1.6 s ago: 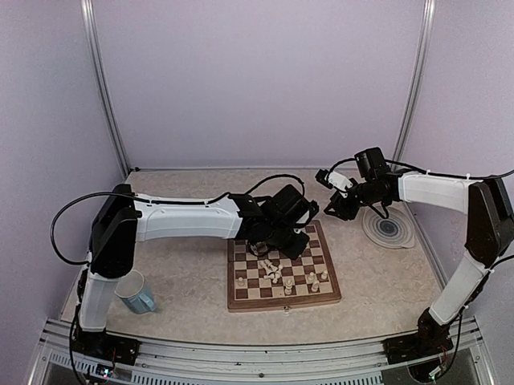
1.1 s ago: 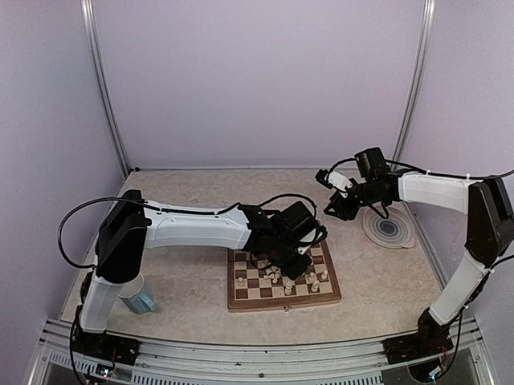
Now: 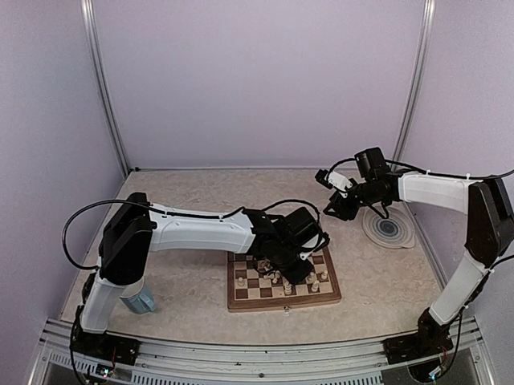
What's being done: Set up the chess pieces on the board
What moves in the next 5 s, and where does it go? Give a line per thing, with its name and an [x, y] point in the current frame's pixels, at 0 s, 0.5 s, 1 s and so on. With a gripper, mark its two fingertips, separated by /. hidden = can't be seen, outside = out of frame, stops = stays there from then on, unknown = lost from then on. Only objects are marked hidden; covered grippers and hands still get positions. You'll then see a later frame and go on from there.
white pawn: hidden hidden hidden [281, 224] hidden hidden hidden hidden [271, 216] stops
robot's left gripper: [301, 273]/[304, 277] [298, 268]/[306, 275] [268, 208]/[279, 212] [259, 219]/[271, 221] [255, 227]/[267, 228] [253, 229]/[265, 230] [248, 224]/[260, 225] [252, 217]/[261, 211] [262, 214]/[267, 206] [267, 218]/[270, 214] [270, 217]/[271, 215]
robot's right gripper: [325, 212]/[332, 200] [325, 212]/[332, 201] [311, 217]/[317, 207] [282, 213]/[289, 204] [279, 226]/[286, 219] [280, 227]/[284, 223] [284, 231]/[286, 228] [278, 219]/[279, 216] stops

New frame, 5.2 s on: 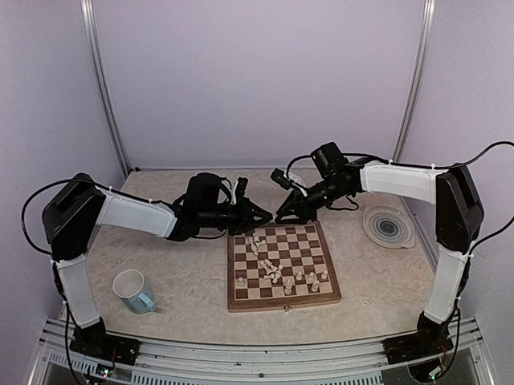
robot's left gripper: [269, 219]/[271, 217] [265, 247]/[267, 248] [255, 276]/[257, 278] [254, 277]/[257, 279] [253, 279]/[256, 281] [250, 278]/[255, 284] [254, 271]/[263, 279] [242, 235]/[253, 241] [231, 231]/[242, 235] [223, 230]/[234, 232] [231, 248]/[241, 250]
robot's right gripper: [278, 221]/[280, 214] [312, 203]/[315, 194] [311, 208]/[313, 199] [311, 211]/[313, 202] [311, 213]/[312, 205] [310, 214]/[312, 205] [307, 222]/[309, 213] [290, 261]/[287, 247] [284, 270]/[279, 256] [281, 272]/[277, 262] [280, 266]/[278, 260]

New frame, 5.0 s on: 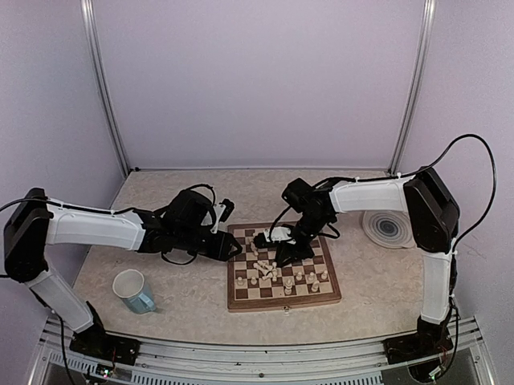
white queen: [261, 269] [261, 269] [261, 269] [263, 262] [266, 259] [273, 276] [281, 290] [281, 290] [281, 290] [281, 289] [280, 286]
white chess piece: [265, 265] [265, 265] [264, 265] hidden hidden hidden hidden [284, 249] hidden [284, 249] [284, 249]
white pawn: [267, 276] [267, 276] [267, 276] hidden hidden [273, 255] hidden [277, 254] hidden hidden hidden
white chess piece: [274, 273] [274, 273] [275, 274] [282, 265] [286, 259] hidden hidden [291, 256] stops
robot's left gripper: [231, 248]/[241, 250] [232, 251]/[242, 254] [217, 237]/[227, 238] [216, 237]/[227, 237] [229, 243]/[238, 243] [228, 244]/[237, 245] [223, 243]/[232, 244] [257, 255]/[267, 261] [272, 281]/[284, 289] [273, 288]/[285, 296] [273, 290]/[283, 296]
robot's right gripper: [280, 266]/[278, 260] [284, 257]/[281, 245] [267, 271]/[263, 254] [271, 269]/[269, 251] [277, 259]/[276, 244] [276, 264]/[273, 250] [273, 268]/[268, 253] [295, 222]/[295, 205] [299, 222]/[300, 205] stops

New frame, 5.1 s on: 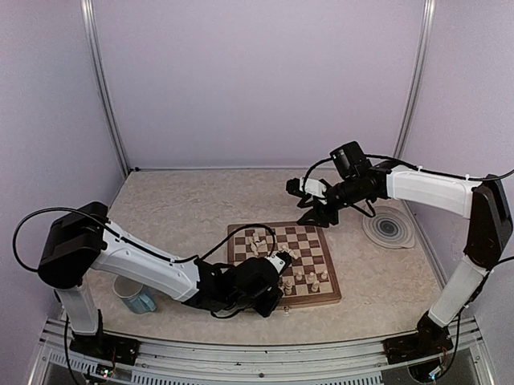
white queen: [279, 285] [273, 280] [266, 230] [275, 239] [274, 233] [274, 214] [275, 210] [275, 212] [275, 232] [271, 272] [273, 290]
robot's left gripper: [273, 289]/[281, 295] [267, 283]/[271, 286] [258, 234]/[262, 236] [268, 243]/[271, 245] [260, 239]/[268, 243] [249, 200]/[260, 204] [263, 196]/[271, 199] [272, 203]/[275, 204] [272, 226]/[275, 229] [272, 287]/[274, 290] [276, 284]/[279, 288]
robot's right gripper: [299, 223]/[300, 206] [299, 225]/[299, 208] [294, 233]/[289, 211] [282, 247]/[277, 231] [277, 241]/[276, 236] [273, 221]/[272, 217] [272, 219]/[271, 216] [272, 218]/[271, 215] [315, 204]/[316, 189] [332, 190]/[346, 171] [332, 192]/[346, 172]

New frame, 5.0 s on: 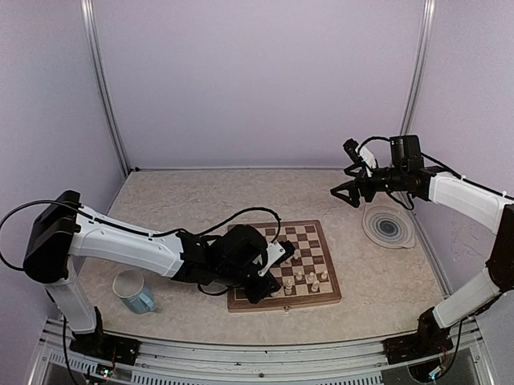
robot's left gripper: [275, 285]/[278, 288] [278, 281]/[281, 285] [277, 280]/[282, 285] [277, 281]/[281, 285] [278, 281]/[284, 288] [276, 275]/[285, 285] [247, 210]/[261, 216] [229, 234]/[242, 234] [221, 233]/[234, 232] [224, 237]/[236, 235] [238, 244]/[249, 244]
robot's right gripper: [332, 191]/[346, 172] [332, 194]/[345, 174] [332, 195]/[344, 174] [332, 195]/[344, 174] [331, 195]/[343, 174] [332, 194]/[345, 174] [303, 224]/[307, 209] [272, 240]/[272, 227] [265, 250]/[264, 241] [268, 250]/[268, 248] [267, 242]/[267, 239]

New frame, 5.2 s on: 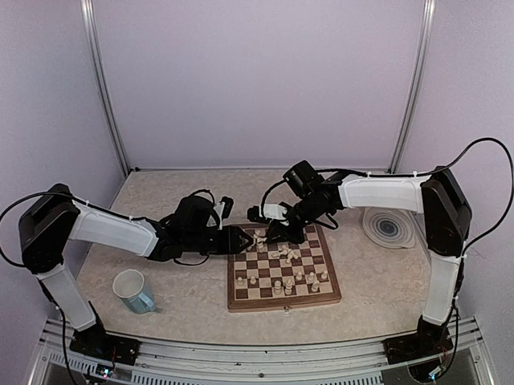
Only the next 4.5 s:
white pawn: [262, 240] [260, 241] [262, 232] [262, 229] [264, 228] [266, 227] [266, 230] [266, 222] [270, 213] [272, 210]
white bishop: [251, 245] [251, 245] [251, 234] [253, 246] stops
white rook: [259, 243] [259, 245] [259, 237] [263, 244] [282, 267] [288, 274] stops
robot's left gripper: [241, 242]/[252, 241] [241, 241]/[252, 240] [241, 233]/[248, 237] [250, 231]/[256, 235] [248, 230]/[255, 233] [259, 230]/[264, 232] [262, 231]/[264, 231] [262, 223]/[263, 223] [267, 211]/[267, 211] [269, 212]/[269, 212]
robot's right gripper: [267, 242]/[267, 239] [267, 242]/[267, 239] [268, 232]/[268, 230] [268, 232]/[268, 229] [269, 231]/[269, 228] [272, 230]/[271, 228] [270, 233]/[270, 231] [282, 212]/[282, 202] [284, 206]/[280, 200] [276, 212]/[273, 207]

